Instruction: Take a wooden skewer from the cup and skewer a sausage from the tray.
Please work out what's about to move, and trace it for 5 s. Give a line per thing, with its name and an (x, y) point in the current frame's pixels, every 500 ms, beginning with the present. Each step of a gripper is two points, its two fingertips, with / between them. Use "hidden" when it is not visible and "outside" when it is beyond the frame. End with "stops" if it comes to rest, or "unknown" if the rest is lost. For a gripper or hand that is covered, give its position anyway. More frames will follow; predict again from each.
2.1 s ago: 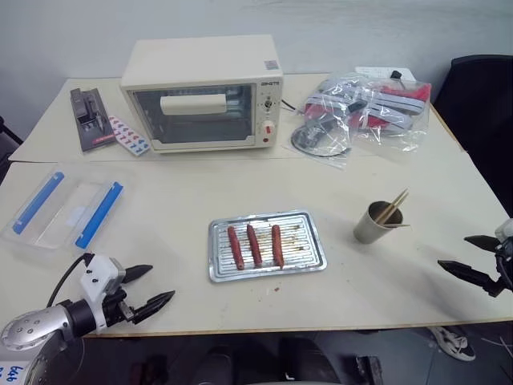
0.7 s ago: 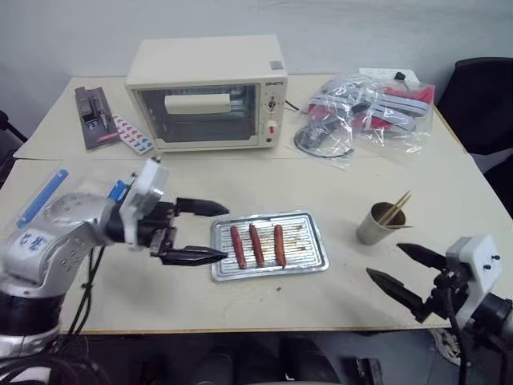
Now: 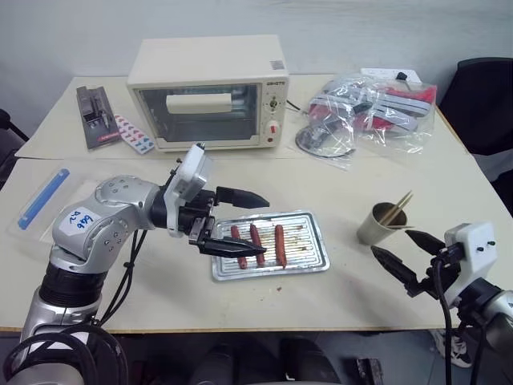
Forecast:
wooden skewer: (389, 229) (389, 229) (388, 224) (386, 213) (376, 203) (345, 186) (314, 170) (312, 171) (313, 169) (316, 166) (290, 169)
left gripper: (269, 205)/(266, 250) (273, 202)/(269, 248) (273, 197)/(271, 241) (271, 191)/(272, 234) (278, 179)/(283, 217) (288, 164)/(295, 193) (297, 148)/(306, 169) (303, 158)/(310, 179) (311, 166)/(313, 174) (307, 167)/(311, 173) (265, 173)/(269, 180)
right gripper: (371, 246)/(405, 231) (382, 229)/(407, 217) (392, 217)/(399, 211) (405, 201)/(407, 196) (397, 181)/(398, 177) (368, 166)/(371, 163) (339, 151)/(343, 148) (339, 150)/(343, 147) (340, 148)/(344, 145) (343, 147)/(351, 145) (336, 171)/(349, 167)

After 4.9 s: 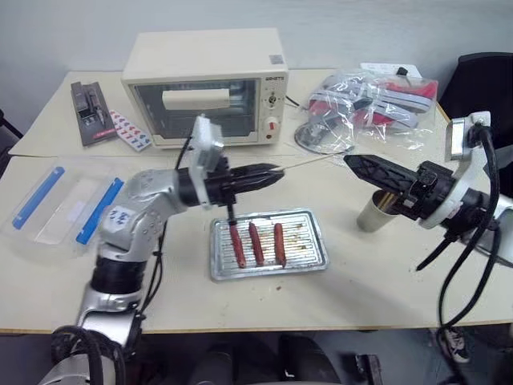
wooden skewer: (310, 161) (212, 199) (209, 205) (208, 201) (207, 198) (208, 197) (210, 194) (211, 191) stops
red sausage: (280, 245) (280, 245) (277, 245) (277, 245) (261, 241) (268, 231) (274, 224) stops
red sausage: (256, 245) (256, 245) (253, 245) (253, 245) (250, 244) (257, 239) (259, 234) (257, 236) (258, 235) stops
ribbed metal tray: (269, 245) (269, 245) (264, 245) (264, 245) (264, 245) (264, 240) (263, 238) stops
left gripper: (281, 167)/(285, 173) (204, 199)/(208, 205) (201, 205)/(205, 211) (200, 201)/(204, 208) (199, 198)/(204, 205) (200, 197)/(204, 203) (203, 194)/(207, 201) (203, 192)/(207, 198) stops
right gripper: (344, 158)/(354, 156) (306, 225)/(325, 210) (277, 252)/(293, 240) (265, 258)/(281, 245) (265, 256)/(274, 247) (273, 248)/(282, 237) (279, 239)/(288, 224) (274, 235)/(283, 219) (270, 233)/(279, 218) (266, 232)/(275, 218) (268, 228)/(276, 217)

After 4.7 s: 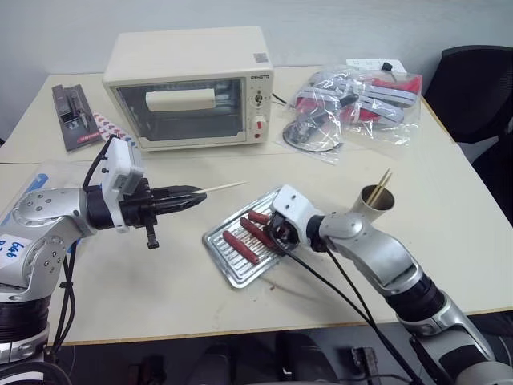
wooden skewer: (211, 189) (210, 189) (207, 200) (223, 231) (238, 252) (249, 265) (248, 267) (250, 272) (261, 266) (275, 262) (275, 260)
red sausage: (269, 222) (274, 220) (297, 222) (328, 249) (333, 269) (332, 284) (332, 288) (331, 288) (327, 278) (320, 270) (311, 264)
left gripper: (203, 190)/(207, 196) (203, 190)/(207, 196) (200, 200)/(203, 207) (210, 227)/(211, 235) (223, 245)/(222, 253) (232, 257)/(230, 265) (229, 257)/(227, 265) (229, 261)/(227, 269) (239, 256)/(237, 265) (251, 252)/(251, 262) (252, 253)/(253, 263)
right gripper: (265, 231)/(274, 218) (270, 226)/(277, 217) (294, 226)/(299, 219) (326, 255)/(329, 242) (332, 277)/(333, 260) (332, 292)/(332, 274) (332, 295)/(332, 277) (330, 295)/(331, 277) (326, 284)/(328, 266) (319, 275)/(323, 258) (317, 271)/(313, 254)

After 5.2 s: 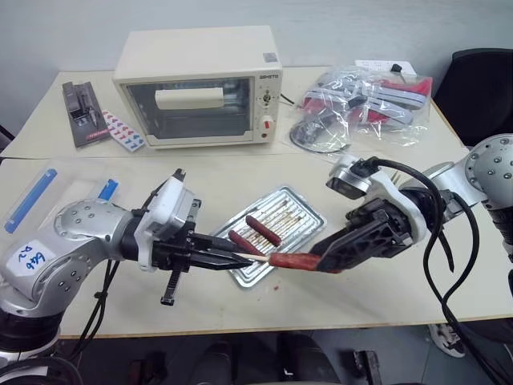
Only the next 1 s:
wooden skewer: (274, 260) (182, 225) (89, 190)
red sausage: (308, 262) (206, 216) (105, 170)
left gripper: (252, 253)/(252, 263) (167, 228)/(170, 233) (82, 202)/(87, 204)
right gripper: (317, 269)/(309, 253) (290, 228)/(288, 197) (263, 187)/(267, 140)

